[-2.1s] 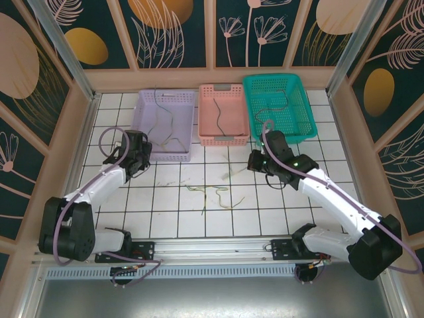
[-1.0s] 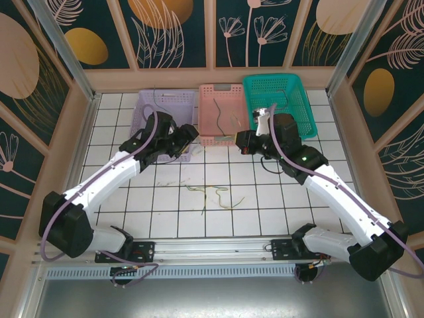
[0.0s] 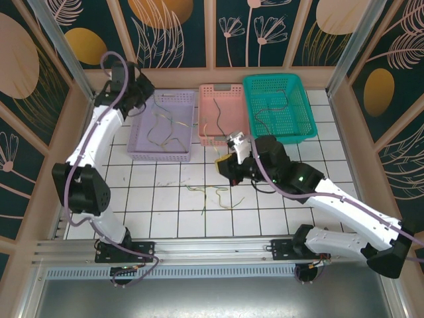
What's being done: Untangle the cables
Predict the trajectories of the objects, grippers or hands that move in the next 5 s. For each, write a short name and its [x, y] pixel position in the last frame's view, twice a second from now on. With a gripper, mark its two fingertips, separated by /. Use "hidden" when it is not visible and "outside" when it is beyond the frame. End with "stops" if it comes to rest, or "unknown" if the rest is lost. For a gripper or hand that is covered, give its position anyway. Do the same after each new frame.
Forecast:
yellow-green cable: [185, 125] [185, 108] [193, 96] [206, 93] [208, 95] [212, 94] [210, 73] [219, 65] [205, 82] [200, 101] [196, 125]
robot's left gripper: [148, 88]/[149, 87] [130, 59]/[131, 58] [136, 34]/[136, 33] [144, 25]/[144, 24] [147, 25]/[146, 24] [143, 39]/[142, 39] [135, 59]/[136, 45] [111, 91]/[118, 71] [190, 99]/[193, 78] [188, 106]/[188, 105] [185, 131]/[185, 131]
robot's right gripper: [217, 163]/[217, 162] [220, 170]/[221, 170] [249, 150]/[249, 150] [263, 151]/[263, 151] [266, 158]/[266, 159] [271, 146]/[271, 146] [279, 92]/[279, 92] [282, 79]/[282, 79] [256, 93]/[256, 93] [243, 109]/[243, 109] [240, 109]/[240, 109]

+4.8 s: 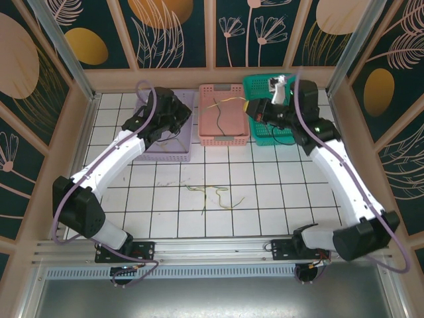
yellow-green cable: [200, 111] [191, 145] [153, 105] [151, 105] [149, 105] [147, 113] [148, 115] [153, 116] [172, 122] [189, 136] [181, 112]
robot's left gripper: [188, 112]/[188, 112] [182, 150]/[182, 150] [143, 112]/[144, 111] [136, 117]/[137, 116] [133, 113]/[134, 113] [151, 118]/[152, 117] [154, 122]/[154, 121] [154, 125]/[154, 124] [171, 126]/[172, 126] [184, 142]/[185, 142] [182, 122]/[183, 122]
robot's right gripper: [245, 107]/[245, 107] [223, 106]/[227, 105] [243, 82]/[254, 83] [223, 111]/[233, 113] [213, 107]/[221, 116] [200, 93]/[194, 112] [222, 78]/[214, 93] [220, 82]/[220, 83] [250, 79]/[250, 79] [268, 70]/[269, 72] [238, 119]/[235, 138]

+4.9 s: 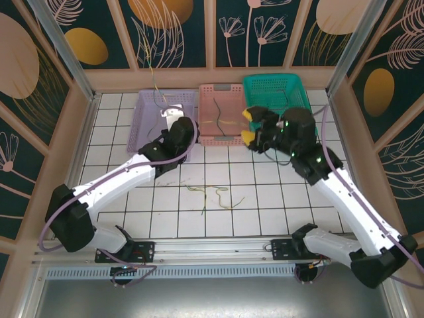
yellow-green cable: [181, 112] [181, 111] [179, 111] [178, 115] [170, 120] [181, 120] [182, 128] [181, 130] [177, 131] [173, 135] [171, 138]
robot's left gripper: [182, 123]/[183, 123] [182, 120]/[183, 120] [181, 124]/[182, 124] [198, 142]/[199, 142] [168, 123]/[168, 122] [185, 115]/[185, 114] [186, 134]/[186, 134] [187, 134]/[187, 133] [181, 137]/[182, 127] [172, 127]/[175, 115] [166, 117]/[171, 105]
robot's right gripper: [244, 113]/[243, 131] [247, 115]/[242, 133] [250, 114]/[250, 115] [244, 95]/[246, 98] [248, 69]/[256, 78] [237, 87]/[246, 94] [198, 106]/[209, 111] [189, 112]/[191, 112] [185, 115]/[185, 115] [182, 120]/[182, 120] [181, 127]/[182, 127]

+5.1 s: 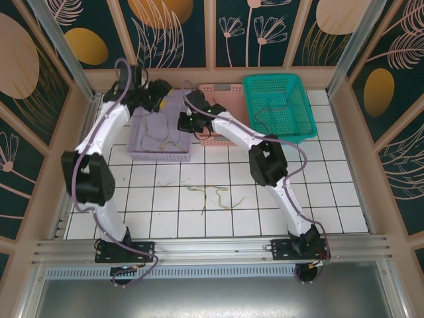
yellow-green cable: [170, 138] [168, 139] [166, 139] [168, 140] [171, 141] [172, 141] [172, 141] [172, 141] [167, 141] [161, 141] [158, 141]
robot's left gripper: [165, 102]/[171, 91] [165, 109]/[174, 102] [162, 118]/[167, 115] [154, 115]/[162, 108] [162, 110]/[171, 103] [185, 108]/[197, 107] [196, 129]/[209, 135] [196, 120]/[207, 128] [192, 103]/[193, 103] [166, 102]/[167, 102] [157, 115]/[158, 115]
robot's right gripper: [180, 128]/[181, 128] [176, 131]/[176, 131] [174, 130]/[182, 130] [187, 117]/[203, 120] [207, 97]/[225, 102] [237, 102]/[253, 110] [244, 114]/[260, 123] [244, 117]/[259, 126] [244, 120]/[259, 129] stops

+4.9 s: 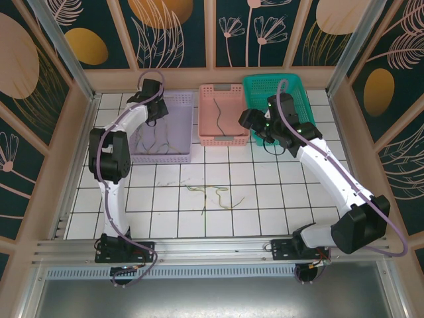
yellow-green cable: [215, 195] [215, 195] [215, 195] [215, 195] [215, 195] [215, 194] [217, 188] [218, 179] [218, 166] [231, 146] [255, 145]
robot's left gripper: [157, 113]/[157, 113] [160, 111]/[165, 109] [158, 101]/[167, 95] [150, 98]/[159, 91] [177, 185]/[186, 180] [196, 207]/[206, 205] [196, 206]/[207, 207] [201, 189]/[214, 191] [203, 177]/[215, 178] [209, 178]/[209, 178] [216, 193]/[217, 193]
robot's right gripper: [243, 119]/[257, 128] [243, 123]/[257, 131] [243, 124]/[257, 133] [244, 143]/[257, 149] [236, 197]/[250, 205] [236, 198]/[239, 203] [239, 196]/[239, 196] [243, 177]/[243, 177] [242, 167]/[242, 167] [259, 151]/[259, 151] [314, 100]/[314, 101]

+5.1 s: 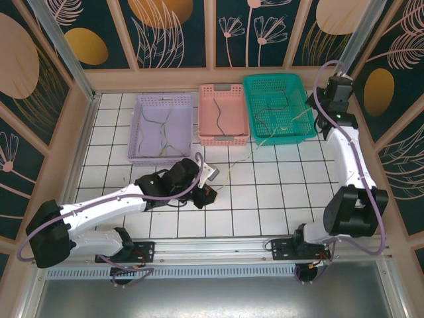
yellow-green cable: [260, 146] [267, 135] [266, 124] [260, 114] [254, 104] [242, 108] [231, 117] [231, 113] [226, 109] [214, 104] [201, 99]
robot's left gripper: [216, 195]/[217, 196] [220, 190]/[220, 190] [221, 188]/[222, 188] [227, 177]/[228, 177] [212, 143]/[231, 145] [218, 102]/[232, 92] [213, 99]/[236, 108] [221, 97]/[236, 102] [206, 85]/[232, 89] [222, 101]/[235, 102] [202, 76]/[203, 76]
robot's right gripper: [321, 95]/[321, 95] [327, 73]/[327, 73] [320, 65]/[320, 65] [328, 28]/[328, 29] [323, 17]/[323, 17] [298, 18]/[298, 19] [267, 27]/[267, 27] [250, 33]/[250, 33] [247, 37]/[247, 38] [237, 35]/[237, 35] [241, 41]/[248, 57]

